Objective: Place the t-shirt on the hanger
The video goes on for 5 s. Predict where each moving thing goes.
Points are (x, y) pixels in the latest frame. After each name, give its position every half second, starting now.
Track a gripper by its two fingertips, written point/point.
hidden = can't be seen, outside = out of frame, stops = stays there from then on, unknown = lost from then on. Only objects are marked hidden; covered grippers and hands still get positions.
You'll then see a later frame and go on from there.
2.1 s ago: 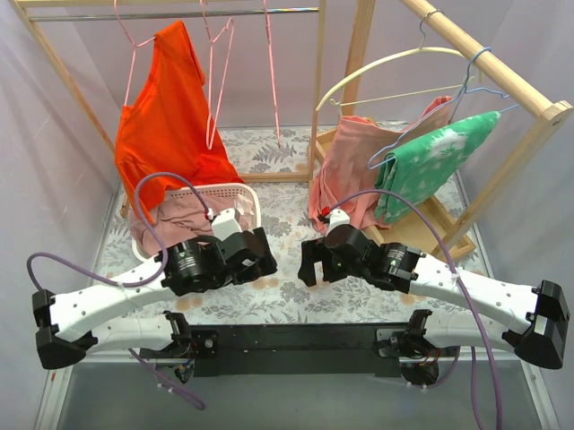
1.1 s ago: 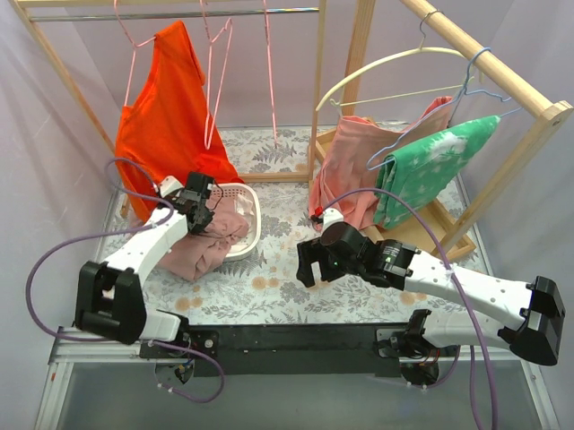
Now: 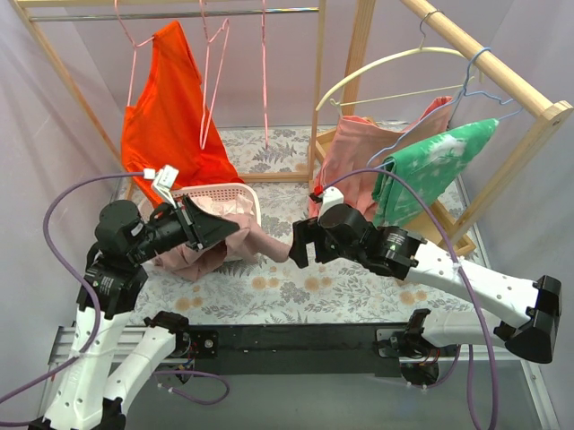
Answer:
dusty pink t-shirt: (215, 245) (226, 258) (228, 265) (247, 257) (271, 246) (252, 242) (242, 240) (244, 240) (247, 240) (249, 237) (249, 224)
robot's left gripper: (238, 224)/(239, 224) (261, 277)/(276, 275) (211, 263)/(223, 256) (214, 263)/(229, 255) (250, 242)/(264, 239) (279, 278)/(293, 277) (274, 281)/(292, 278) (273, 273)/(275, 272) (270, 267)/(295, 267) (278, 266)/(288, 265) (287, 225)/(290, 225)
robot's right gripper: (291, 253)/(318, 242) (288, 259)/(315, 250) (263, 283)/(284, 273) (274, 270)/(274, 270) (320, 198)/(320, 198) (322, 228)/(322, 228) (323, 234)/(323, 234) (326, 228)/(326, 228) (325, 221)/(325, 221) (328, 233)/(328, 233) (319, 213)/(319, 213)

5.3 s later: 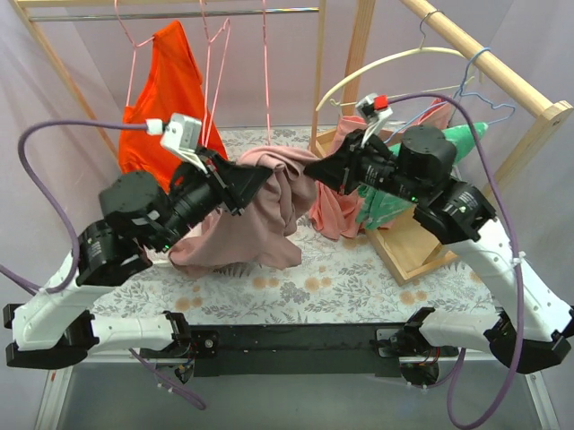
dusty pink t-shirt: (249, 215) (275, 243) (298, 268) (301, 276) stops
pink wire hanger: (213, 73) (214, 73) (214, 73) (213, 73) (215, 73) (214, 73) (218, 71) (222, 71) (213, 96) (211, 130) (221, 185)
robot's left gripper: (271, 168)/(274, 169) (324, 151)/(327, 153) (248, 244)/(253, 244) (251, 244)/(271, 245) (195, 107)/(223, 94) (182, 64)/(202, 57) (211, 87)/(221, 84) (228, 90)/(230, 90) (218, 91)/(221, 90) (208, 153)/(211, 153) (221, 233)/(223, 233)
robot's right gripper: (307, 167)/(307, 167) (358, 120)/(358, 120) (308, 215)/(308, 215) (319, 234)/(320, 233) (310, 243)/(331, 239) (310, 247)/(331, 242) (309, 248)/(329, 242) (305, 245)/(325, 238) (304, 242)/(326, 234) (309, 235)/(333, 226) (318, 259)/(333, 253)

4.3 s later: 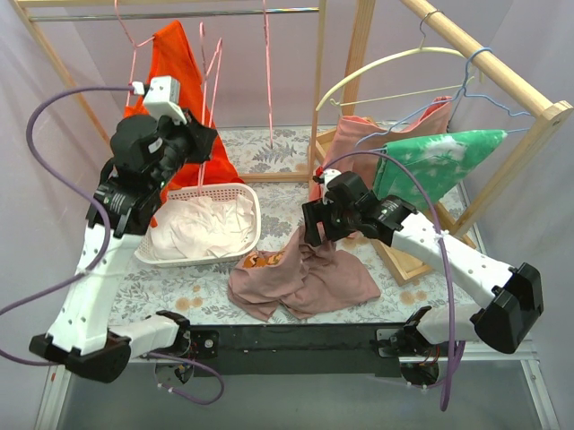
pink wire hanger: (207, 112) (218, 167) (229, 223) (242, 228) (258, 233) (265, 239) (268, 241) (266, 235) (260, 230) (262, 230) (263, 234)
robot's left gripper: (213, 130)/(216, 130) (213, 210)/(216, 211) (225, 247)/(227, 247) (238, 250)/(240, 251) (247, 255)/(248, 256) (253, 259)/(255, 261) (257, 257)/(259, 259) (256, 244)/(258, 246) (249, 244)/(251, 245) (253, 242)/(255, 243) (254, 249)/(256, 250)
robot's right gripper: (306, 238)/(329, 229) (319, 254)/(335, 248) (308, 251)/(319, 247) (314, 246)/(326, 243) (326, 219)/(326, 219) (326, 216)/(326, 216) (331, 221)/(331, 221) (323, 221)/(323, 221) (331, 226)/(331, 226) (327, 224)/(331, 223) (319, 244)/(324, 244)

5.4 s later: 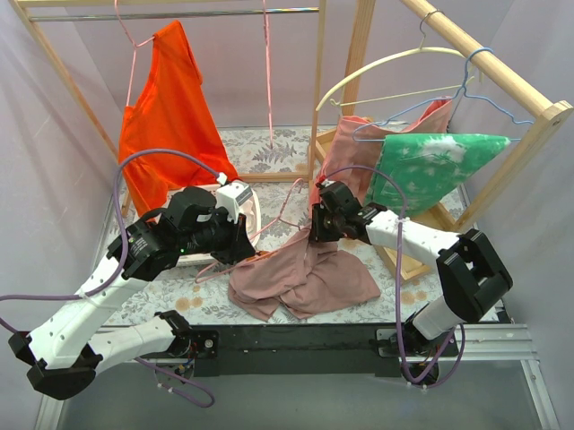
dusty pink t-shirt: (301, 277) (301, 277) (301, 276) (302, 271) (303, 261) (305, 242) (304, 261) (306, 270) stops
pink wire hanger: (264, 237) (264, 238) (268, 237) (275, 235) (281, 228) (259, 220) (276, 240) (287, 251) (297, 257) (305, 253) (312, 250)
robot's left gripper: (254, 251)/(256, 252) (254, 252)/(256, 253) (255, 252)/(258, 253) (265, 245)/(267, 246) (271, 247)/(273, 249) (269, 247)/(270, 248) (280, 265)/(281, 266) (296, 269)/(297, 270) (303, 271)/(304, 272) (309, 271)/(310, 272) (313, 271)/(314, 272)
robot's right gripper: (311, 238)/(316, 237) (316, 240)/(324, 240) (318, 236)/(318, 236) (334, 236)/(334, 236) (326, 196)/(326, 196) (271, 219)/(271, 219) (320, 253)/(320, 253) (310, 249)/(313, 247) (310, 237)/(326, 228) (309, 219)/(324, 211) (310, 221)/(325, 214)

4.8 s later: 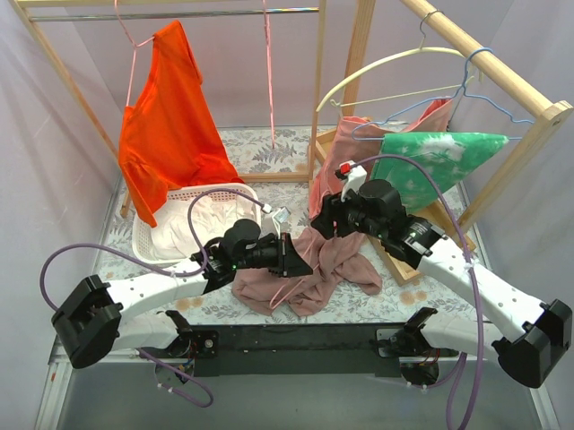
pink wire hanger: (309, 251) (317, 247) (330, 251) (330, 249) (330, 245) (331, 247) (330, 247) (330, 244) (326, 233) (321, 224) (310, 231)
robot's left gripper: (312, 271)/(313, 272) (320, 268)/(324, 269) (309, 268)/(322, 265) (295, 276)/(308, 275) (297, 267)/(302, 266) (309, 271)/(325, 269) (306, 274)/(312, 273) (309, 272)/(311, 272) (288, 271)/(291, 271) (266, 267)/(268, 266) (263, 252)/(265, 252)
robot's right gripper: (312, 222)/(327, 214) (325, 219)/(325, 219) (336, 224)/(336, 224) (337, 223)/(337, 223) (336, 211)/(336, 211) (340, 217)/(340, 217) (339, 217)/(339, 217) (339, 213)/(339, 213) (340, 200)/(340, 200) (342, 189)/(342, 189) (327, 195)/(327, 195)

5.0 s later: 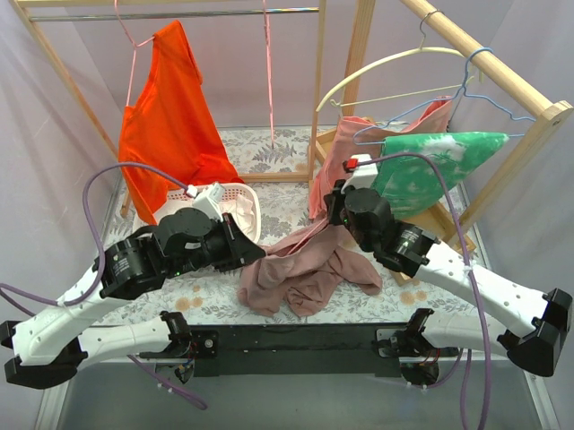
dusty pink t-shirt: (307, 268) (289, 281) (283, 280) (285, 287) (287, 287) (281, 282) (274, 274) (256, 249) (254, 201) (256, 187) (250, 175)
pink wire hanger: (309, 231) (288, 235) (276, 227) (270, 237) (264, 237) (252, 233) (235, 227) (208, 176) (221, 112) (229, 116) (218, 97)
robot's left gripper: (263, 252)/(265, 251) (261, 223)/(263, 223) (229, 216)/(245, 214) (243, 249)/(261, 250) (249, 255)/(264, 257) (257, 253)/(260, 254) (245, 245)/(248, 245) (217, 207)/(220, 206) (236, 134)/(239, 133) (237, 134)/(240, 134) (224, 108)/(227, 107)
robot's right gripper: (327, 195)/(327, 195) (285, 180)/(285, 180) (269, 187)/(269, 187) (266, 184)/(266, 184) (260, 187)/(260, 187) (251, 182)/(251, 182) (240, 191)/(257, 179) (280, 201)/(306, 187) (294, 223)/(318, 211) (277, 261)/(296, 246) (277, 263)/(294, 248)

